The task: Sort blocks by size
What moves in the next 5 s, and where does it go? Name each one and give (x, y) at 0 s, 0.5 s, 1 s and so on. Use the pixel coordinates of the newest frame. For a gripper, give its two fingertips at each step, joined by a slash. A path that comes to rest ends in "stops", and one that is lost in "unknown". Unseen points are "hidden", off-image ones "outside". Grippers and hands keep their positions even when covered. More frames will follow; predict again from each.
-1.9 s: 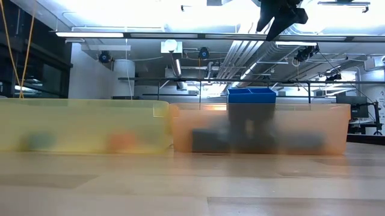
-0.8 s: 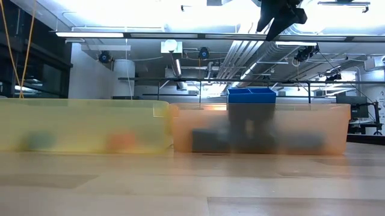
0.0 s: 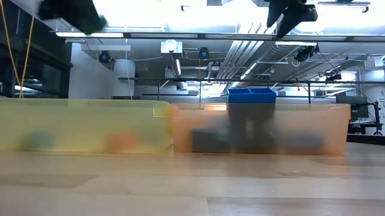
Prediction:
robot's left gripper: (93, 35)/(96, 30) (99, 92)/(104, 86) (140, 58)/(145, 34) (140, 58)/(145, 35) (141, 57)/(148, 32) (143, 55)/(152, 29) stops
robot's right gripper: (270, 28)/(279, 39) (292, 24)/(304, 35) outside outside outside outside outside outside outside outside outside

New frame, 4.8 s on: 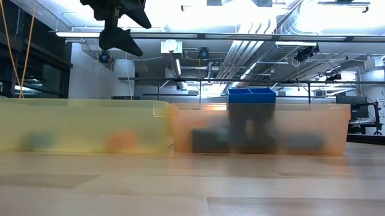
robot's left gripper: (143, 56)/(151, 31) (143, 56)/(151, 31) (143, 56)/(151, 31) (143, 56)/(151, 31) (143, 56)/(151, 31) (143, 56)/(150, 31) (143, 56)/(150, 31) (142, 56)/(149, 32) (140, 58)/(147, 34) (140, 58)/(146, 34) (143, 1)/outside
robot's right gripper: outside outside outside outside outside outside outside outside outside outside (357, 40)/(344, 43)

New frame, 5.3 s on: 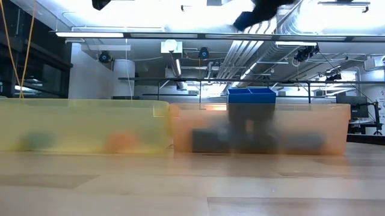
large blue block: (243, 21) (161, 61) (150, 124) (151, 138) stops
red block: hidden hidden hidden hidden hidden hidden (125, 27) (65, 57) hidden hidden hidden
robot's left gripper: outside outside (137, 14)/outside (131, 104)/(150, 101) (135, 134)/(156, 135) (141, 141)/(151, 142) (148, 87)/(152, 85) (62, 62)/(65, 57) (81, 94)/(91, 88) (149, 40)/(156, 9) (150, 39)/(161, 11)
robot's right gripper: (244, 26)/(241, 31) (142, 49)/(147, 56) (154, 13)/(166, 34) outside outside/(235, 4) outside/(234, 6) outside/(240, 13) (257, 46)/(273, 54) (261, 66)/(281, 71) (253, 116)/(273, 118) (256, 139)/(275, 138)

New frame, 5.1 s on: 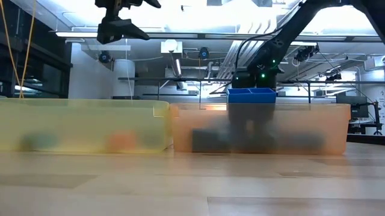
orange-red block: (122, 142) (122, 142) (110, 142) (78, 142) (63, 142) stops
blue-green block: (38, 142) (38, 142) (38, 142) (37, 142) (20, 141) (16, 141) stops
robot's left gripper: (150, 39)/(161, 11) outside outside outside outside outside outside outside outside outside outside
robot's right gripper: (257, 141)/(274, 141) (254, 116)/(261, 117) (171, 60)/(177, 69) (137, 43)/(149, 71) outside/(191, 29) outside outside outside (365, 107)/(338, 105) (174, 70)/(173, 68) (140, 71)/(144, 67)

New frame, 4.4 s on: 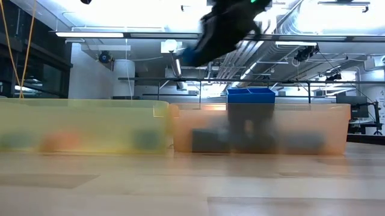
robot's right gripper: (194, 65)/(191, 63) (137, 75)/(141, 71) (232, 40)/(218, 53) outside outside outside outside outside outside outside (357, 63)/(330, 65)

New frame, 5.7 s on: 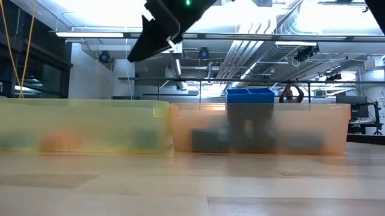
blue block: hidden hidden hidden hidden hidden hidden (267, 40) (141, 43) hidden hidden hidden
robot's right gripper: (131, 59)/(137, 59) (234, 43)/(226, 57) outside outside outside outside (220, 23)/(220, 31) (125, 32)/(135, 46) (210, 70)/(212, 75) (289, 102)/(296, 101) (281, 127)/(300, 126)

